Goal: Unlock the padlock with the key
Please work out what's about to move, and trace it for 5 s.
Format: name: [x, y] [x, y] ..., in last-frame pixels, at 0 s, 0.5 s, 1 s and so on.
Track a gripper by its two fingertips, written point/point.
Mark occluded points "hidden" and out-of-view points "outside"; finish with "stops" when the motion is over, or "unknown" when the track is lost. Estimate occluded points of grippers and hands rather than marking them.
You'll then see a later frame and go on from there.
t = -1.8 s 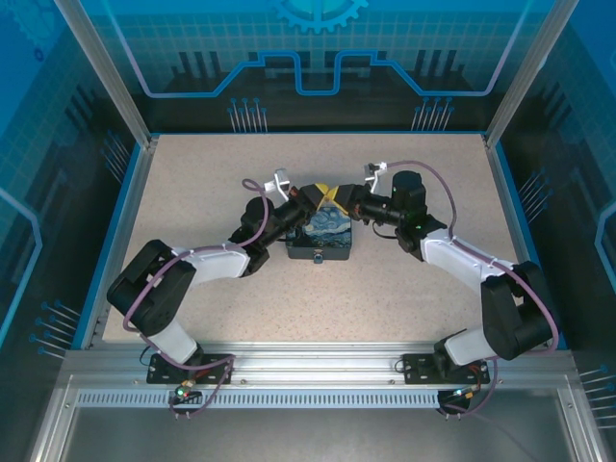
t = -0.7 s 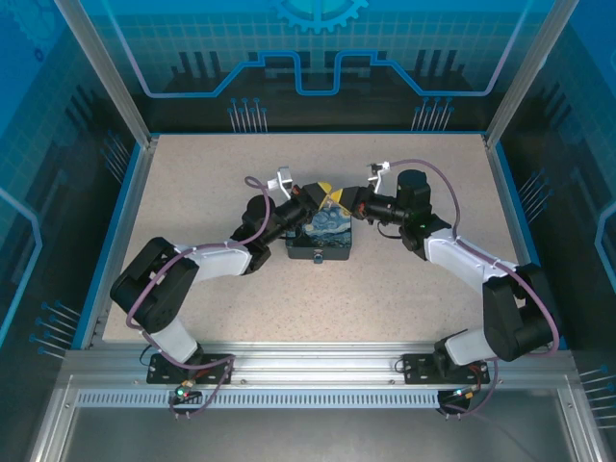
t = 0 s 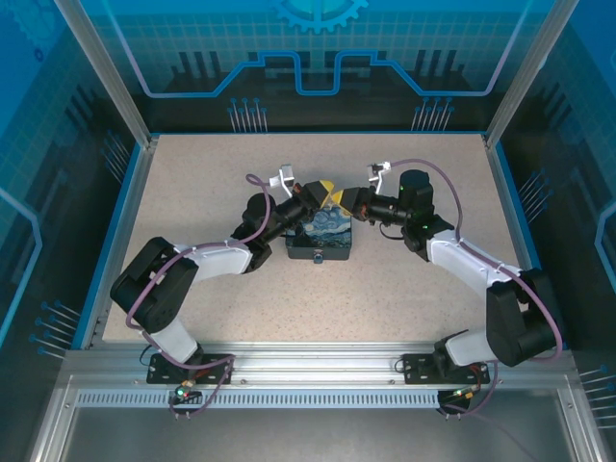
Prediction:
small silver key: [329, 199] [329, 201] [329, 200] [330, 199] [330, 198] [332, 198] [341, 194] [343, 197] [340, 204] [337, 207] [338, 209]
robot's left gripper: [331, 185]/[331, 185] [331, 185]/[331, 185] [331, 186]/[331, 186] [330, 186]/[330, 186] [330, 185]/[330, 185] [329, 186]/[329, 185] [300, 180]/[303, 170] [285, 217]/[297, 209] [308, 267]/[326, 267] [304, 267]/[327, 272] [313, 255]/[334, 262]
robot's right gripper: [333, 198]/[334, 199] [334, 200]/[334, 200] [335, 199]/[335, 199] [336, 198]/[336, 198] [336, 197]/[336, 197] [335, 197]/[335, 197] [345, 192]/[345, 192] [347, 197]/[347, 197] [344, 204]/[344, 204] [340, 206]/[340, 206] [340, 208]/[340, 208]

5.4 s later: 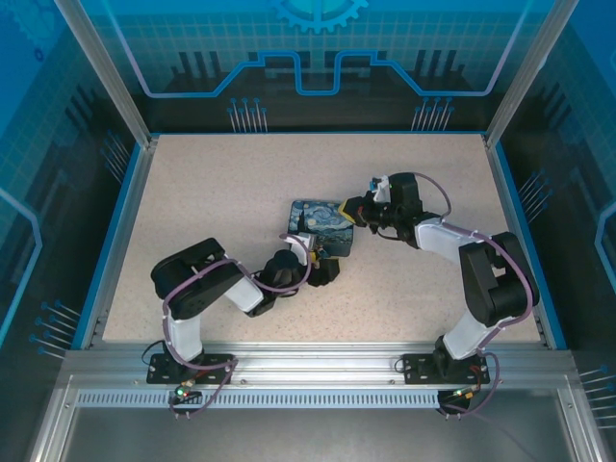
blue Starry Night tin box: [321, 228] [322, 225] [326, 224] [327, 222] [328, 221] [329, 219] [329, 217] [330, 216] stops
small silver key: [338, 211] [338, 215] [338, 215] [338, 216] [338, 217] [339, 220] stops
robot's left gripper: [319, 256]/[338, 261] [321, 252]/[337, 252] [324, 251]/[339, 250] [323, 250]/[344, 252] [327, 250]/[345, 251] [328, 247]/[346, 246] [324, 244]/[346, 243] [333, 244]/[351, 242] [333, 242]/[350, 238] [337, 242]/[354, 241] [339, 244]/[352, 240]

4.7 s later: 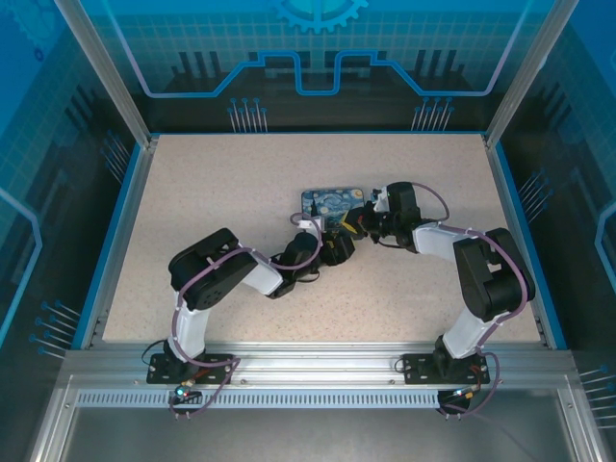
small silver key: [339, 223] [339, 223] [339, 224] [339, 225] [339, 225] [338, 222] [341, 214] [348, 206] [347, 222] stops
robot's left gripper: [337, 244]/[352, 241] [339, 244]/[352, 240] [337, 241]/[349, 237] [335, 240]/[341, 238] [337, 239]/[340, 238] [334, 237]/[336, 236] [335, 238]/[336, 236] [335, 246]/[336, 245] [330, 252]/[333, 251] stops
robot's right gripper: [342, 221]/[342, 221] [342, 221]/[342, 221] [342, 222]/[342, 222] [342, 223]/[342, 223] [342, 223]/[342, 223] [340, 220]/[340, 220] [346, 203]/[346, 203] [351, 205]/[351, 205] [351, 224]/[351, 224] stops

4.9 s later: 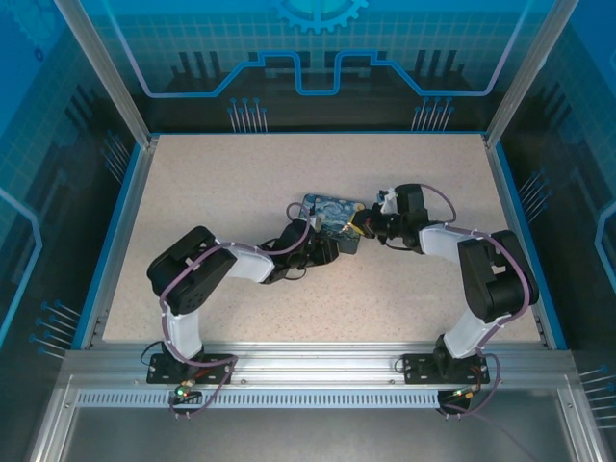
blue Starry Night tin box: [331, 223] [329, 223] [329, 223] [329, 223] [328, 228] [327, 223] [332, 219] [334, 215] [336, 214] stops
small silver key: [346, 226] [346, 226] [345, 226] [345, 226] [346, 222] [351, 218] [353, 240] [350, 238] stops
robot's left gripper: [327, 252]/[336, 251] [326, 251]/[333, 249] [329, 251]/[336, 249] [330, 251]/[332, 250] [329, 254]/[331, 253] [328, 245]/[330, 244] [336, 233]/[337, 231] [338, 228]/[339, 227] [339, 226]/[340, 225] stops
robot's right gripper: [349, 223]/[349, 223] [348, 223]/[348, 223] [347, 223]/[347, 223] [347, 223]/[347, 223] [348, 217]/[348, 217] [356, 222]/[356, 222] [357, 241]/[357, 241] [354, 235]/[354, 235] stops

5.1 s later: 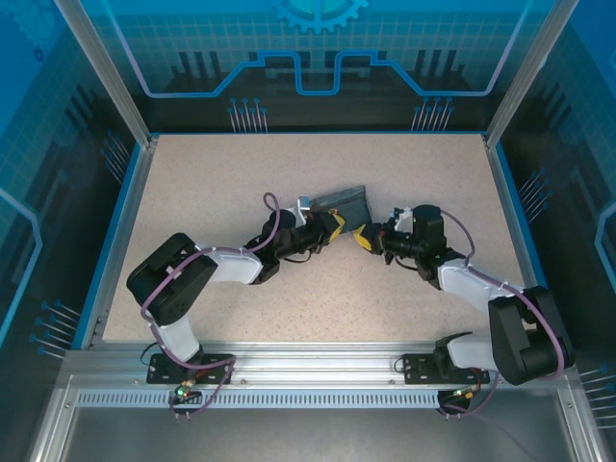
small silver key: [351, 235] [351, 230] [351, 230] [351, 230] [351, 229] [349, 227] [347, 222] stops
robot's right gripper: [355, 234]/[355, 234] [356, 230]/[356, 230] [356, 230]/[356, 231] [356, 230]/[356, 230] [355, 229]/[355, 229] [354, 228]/[354, 228] [352, 222]/[352, 222] stops

